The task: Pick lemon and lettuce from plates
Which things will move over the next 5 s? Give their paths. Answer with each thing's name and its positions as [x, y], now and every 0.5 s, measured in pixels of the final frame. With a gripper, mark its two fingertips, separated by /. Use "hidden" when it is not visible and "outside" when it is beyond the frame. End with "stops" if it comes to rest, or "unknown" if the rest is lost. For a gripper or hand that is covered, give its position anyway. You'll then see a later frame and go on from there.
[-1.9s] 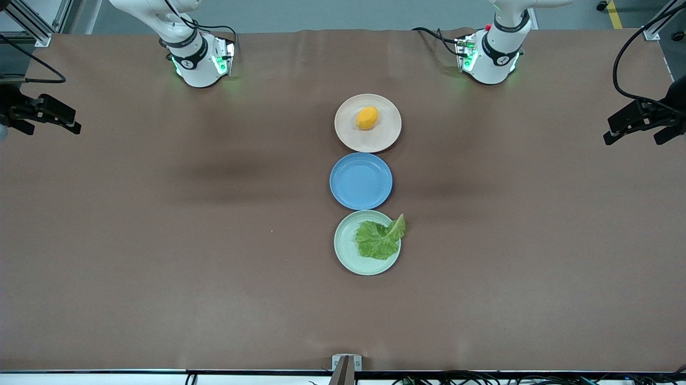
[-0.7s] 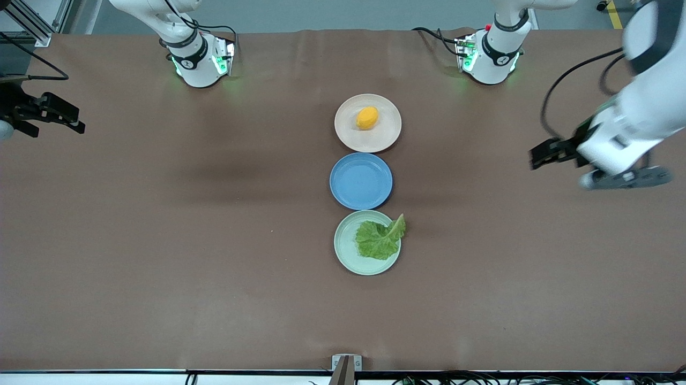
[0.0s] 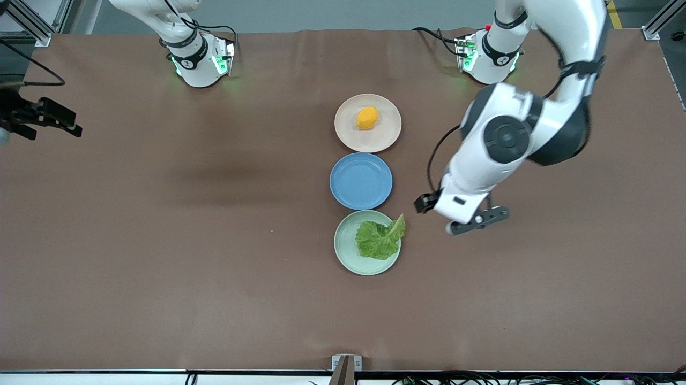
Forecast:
yellow lemon: [367, 118] [367, 118] [367, 118] [367, 118] [367, 118] [367, 118] [367, 118] [364, 120] [360, 124] [356, 128] [316, 147]
green lettuce leaf: [379, 238] [379, 238] [379, 238] [379, 238] [379, 238] [379, 238] [379, 240] [383, 239] [390, 234] [396, 229] [443, 219]
robot's left gripper: [423, 211]/[455, 200] [386, 240]/[407, 217] [378, 258]/[385, 231] [367, 251]/[375, 225] [369, 248]/[377, 223] [372, 246]/[381, 222] [373, 243]/[379, 227] [375, 239]/[377, 234] [376, 235]/[376, 234] [383, 226]/[383, 224] [441, 212]/[442, 210]
robot's right gripper: [37, 136]/[79, 133] [77, 168]/[112, 168] [148, 138]/[182, 149] [246, 106]/[275, 121] [316, 87]/[341, 102] [346, 99]/[367, 114] [356, 113]/[376, 128] [360, 109]/[379, 124] [360, 114]/[374, 126] [354, 123]/[367, 134] [311, 145]/[328, 154]

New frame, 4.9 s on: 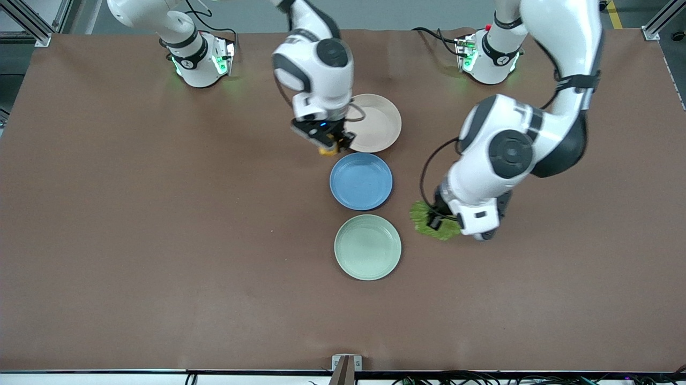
yellow lemon: [329, 142] [245, 171] [177, 192] [183, 198] [188, 204] stops
green lettuce leaf: [436, 220] [476, 212] [496, 214] [494, 213] stops
robot's left gripper: [433, 213]/[434, 211] [473, 206]/[475, 204] [493, 207]/[494, 206] [490, 206]/[491, 205] [489, 210]/[497, 206] [491, 218]/[516, 209] [527, 194]/[560, 192] [557, 157]/[596, 156] [580, 140]/[623, 139] [585, 139]/[629, 139] [585, 139]/[629, 139]
robot's right gripper: [322, 140]/[338, 150] [236, 169]/[255, 176] [167, 190]/[186, 193] [174, 201]/[192, 200] [182, 208]/[200, 206] [178, 209]/[200, 207] [158, 206]/[186, 203] [108, 202]/[139, 201] [56, 186]/[93, 187] [44, 183]/[82, 184] [38, 180]/[77, 181]

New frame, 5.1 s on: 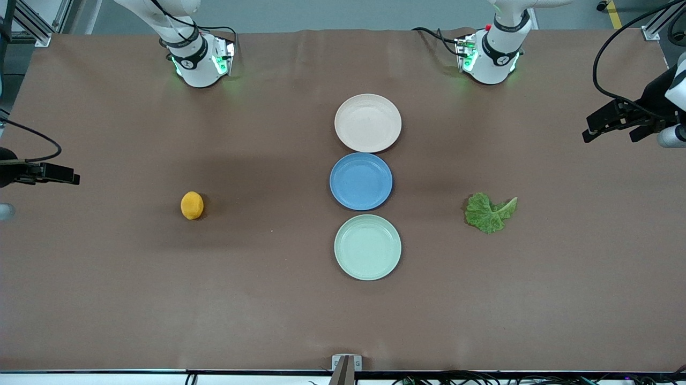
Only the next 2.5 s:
robot's right gripper: [36, 179]/[76, 179] [29, 169]/[71, 168] [23, 156]/[66, 154] [26, 139]/[69, 137] stops

